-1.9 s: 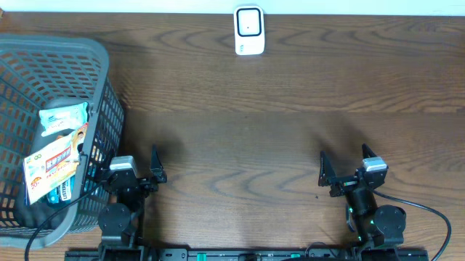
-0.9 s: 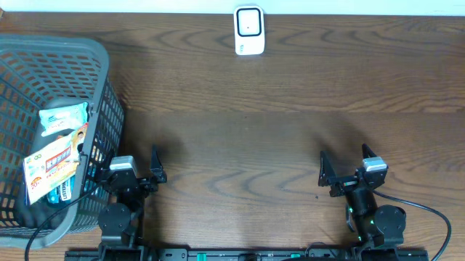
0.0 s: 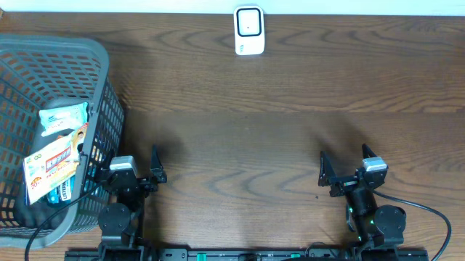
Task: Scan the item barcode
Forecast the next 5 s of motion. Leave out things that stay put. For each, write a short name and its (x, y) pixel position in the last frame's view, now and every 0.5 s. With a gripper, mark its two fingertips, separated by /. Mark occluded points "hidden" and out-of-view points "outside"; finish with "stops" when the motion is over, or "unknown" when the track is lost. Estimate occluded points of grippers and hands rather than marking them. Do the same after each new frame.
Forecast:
grey plastic basket: (55, 139) (55, 139) (55, 139) (55, 139) (55, 139) (54, 138) (50, 131) (50, 129) (54, 134) stops
robot's left gripper: (115, 151)/(153, 147) (115, 151)/(153, 147) (115, 151)/(153, 147) (115, 151)/(153, 147) (117, 154)/(155, 151) (108, 160)/(149, 155) (115, 147)/(154, 141) (111, 144)/(153, 137) (119, 144)/(159, 139) (116, 142)/(158, 137) (100, 126)/(147, 121)

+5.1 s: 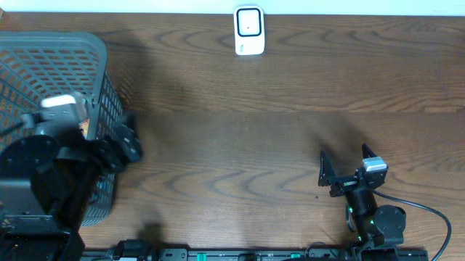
robot's left gripper: (80, 124)/(130, 113) (41, 146)/(79, 111) (22, 169)/(46, 127) (37, 176)/(58, 139) (45, 179)/(65, 143) (52, 191)/(69, 156) (59, 198)/(75, 163) (62, 199)/(78, 165) (63, 201)/(80, 169) stops

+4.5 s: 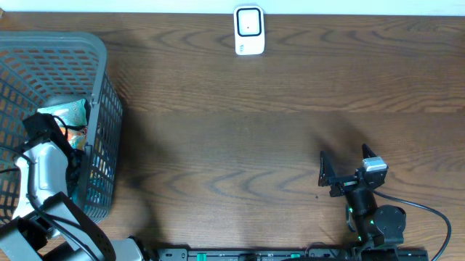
robot's left gripper: (63, 201)/(80, 169) (63, 201)/(79, 169) (59, 203)/(75, 171) (57, 204)/(74, 172) (57, 204)/(74, 172) (57, 204)/(73, 172) (56, 206)/(72, 174) (70, 212)/(75, 178) (78, 206)/(76, 177) (77, 199)/(77, 176) (84, 189)/(87, 171)

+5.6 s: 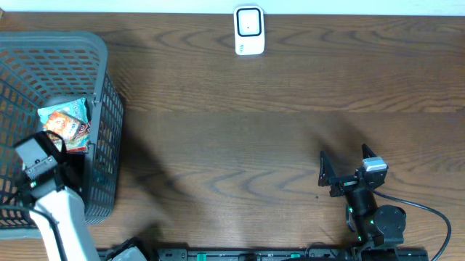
blue mouthwash bottle: hidden hidden (57, 156) (41, 136) (60, 99) (141, 78) (216, 84) (251, 104) (261, 118) stops
robot's left gripper: (79, 183)/(82, 160) (95, 187)/(95, 181) (87, 180)/(88, 169) (44, 138)/(45, 126) (86, 92)/(88, 85) (171, 91)/(177, 88) (227, 106)/(237, 104) (263, 134)/(273, 134) (258, 137)/(268, 137) stops

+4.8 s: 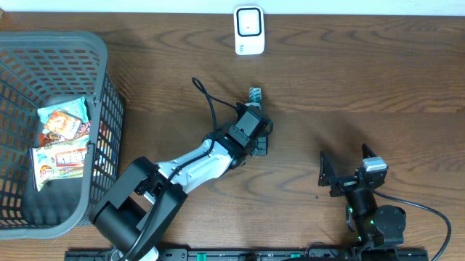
blue mouthwash bottle: (256, 119) (264, 121) (269, 122) stops
cream snack bag with blue edges: (62, 160) (62, 160) (62, 160) (62, 160) (62, 160) (67, 128) (71, 96) (109, 85) (197, 105) (232, 115) (231, 117)
robot's left gripper: (253, 138)/(263, 138) (249, 139)/(280, 140) (201, 96)/(240, 95) (34, 150)/(53, 109) (73, 179)/(81, 144) (78, 159)/(79, 157) (31, 92)/(32, 89) (163, 77)/(166, 77) (219, 101)/(222, 101) (215, 112)/(246, 110) (75, 55)/(127, 34)

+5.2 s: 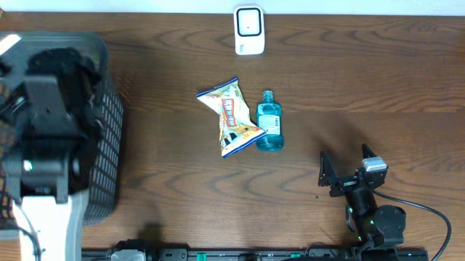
small orange packet: hidden (65, 126) (67, 128) (68, 130) (68, 131) (68, 131) hidden hidden hidden (91, 71) (227, 58)
robot's left gripper: (15, 102)/(55, 64) (21, 141)/(41, 105) (54, 143)/(69, 113) (66, 145)/(79, 122) (35, 128)/(51, 93) (57, 148)/(75, 117) (61, 147)/(78, 119) (69, 143)/(77, 132) (39, 118)/(47, 103) (110, 88)/(121, 77) (231, 77)/(245, 73)

